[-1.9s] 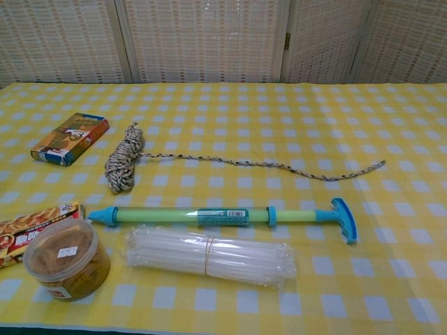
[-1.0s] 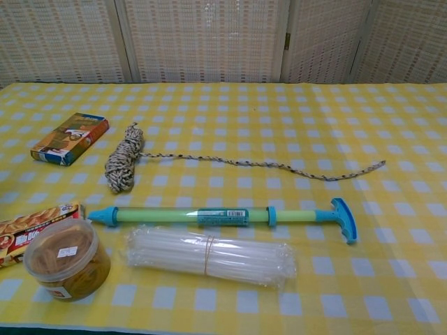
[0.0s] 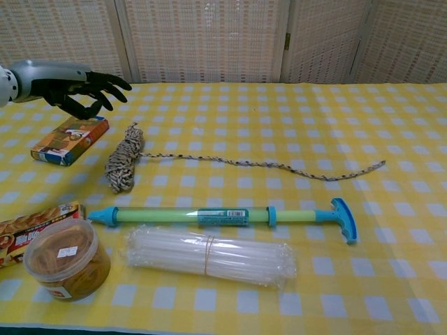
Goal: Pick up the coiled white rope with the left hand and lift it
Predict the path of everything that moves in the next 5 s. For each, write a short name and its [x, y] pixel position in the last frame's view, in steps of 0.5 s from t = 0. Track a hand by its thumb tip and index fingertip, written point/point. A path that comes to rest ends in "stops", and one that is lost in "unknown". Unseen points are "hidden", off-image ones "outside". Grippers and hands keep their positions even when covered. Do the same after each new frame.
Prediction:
coiled speckled white rope: [137, 158] [137, 158] [138, 159] [141, 162] [141, 162] [144, 161] [145, 160] [146, 160] [148, 158] [158, 139] [166, 127]
left robot hand: [100, 104]/[131, 89] [110, 119]/[132, 104] [122, 134]/[139, 119] [158, 131]/[183, 115] [124, 159]/[149, 114] [114, 167]/[135, 132] [110, 172]/[127, 145] [113, 171]/[125, 150] [117, 165]/[126, 146] [131, 143]/[139, 122] [137, 131]/[147, 109]

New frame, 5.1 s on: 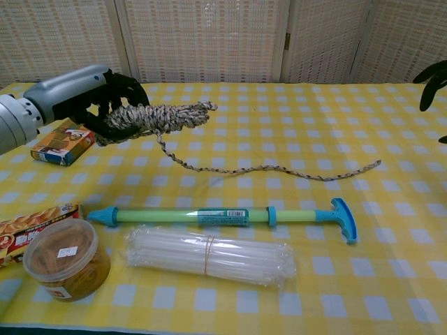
coiled speckled white rope: [168, 126] [163, 131] [166, 137] [164, 139] [163, 140] [166, 139] [182, 123] [219, 123] [233, 124] [215, 110] [194, 74]
left robot hand: [138, 129]/[148, 107] [135, 135]/[144, 114] [138, 141]/[147, 119] [136, 143]/[145, 122] [136, 144]/[145, 124] [139, 143]/[147, 122] [154, 126]/[161, 104] [196, 124]/[207, 100] [220, 131]/[227, 111] [206, 119]/[205, 99] [184, 87]/[177, 72]
right robot hand: [439, 140]/[423, 110] [375, 161]/[366, 141] [359, 177]/[351, 161] [352, 177]/[348, 169] [353, 177]/[350, 172] [351, 170]/[349, 167] [337, 144]/[335, 142] [269, 70]/[268, 66] [203, 1]/[198, 0] [200, 0]/[195, 0] [226, 0]/[222, 0]

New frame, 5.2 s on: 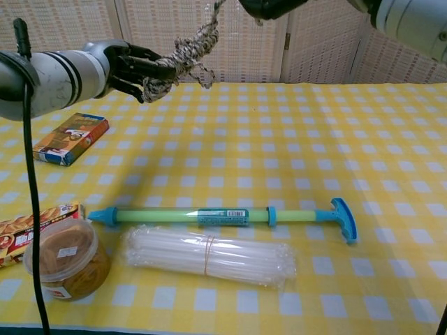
coiled speckled white rope: [185, 58] [150, 20] [149, 6] [159, 9] [212, 44] [229, 88] [215, 109] [203, 107] [208, 101] [189, 49] [171, 27]
left robot hand: [175, 73]/[166, 59] [143, 13]/[134, 8] [139, 0]/[130, 0] [159, 8]/[149, 3] [199, 52]/[195, 25] [211, 104]/[218, 77] [201, 121]/[204, 100] [193, 119]/[190, 99] [200, 115]/[195, 94] [180, 60]/[168, 52] [171, 23]/[159, 18]
right robot hand: [240, 0]/[235, 0] [294, 78]/[291, 75] [293, 91]/[292, 88] [282, 79]/[281, 76] [246, 32]/[246, 27] [223, 12]/[224, 7] [211, 11]/[210, 6] [196, 24]/[195, 20] [177, 31]/[175, 27] [226, 38]/[223, 33] [246, 39]/[238, 25]

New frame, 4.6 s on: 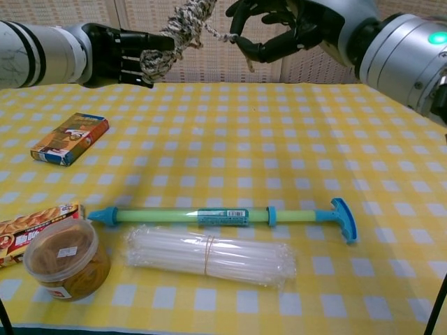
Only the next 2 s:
coiled speckled white rope: [182, 36] [168, 24] [156, 20] [147, 27] [142, 30]
left robot hand: [174, 44]/[161, 37] [170, 18]/[158, 14] [162, 6]/[151, 1] [148, 17]/[137, 5] [140, 27]/[130, 10]
right robot hand: [237, 40]/[234, 35] [249, 39]/[240, 23] [278, 51]/[265, 12] [312, 70]/[297, 6] outside

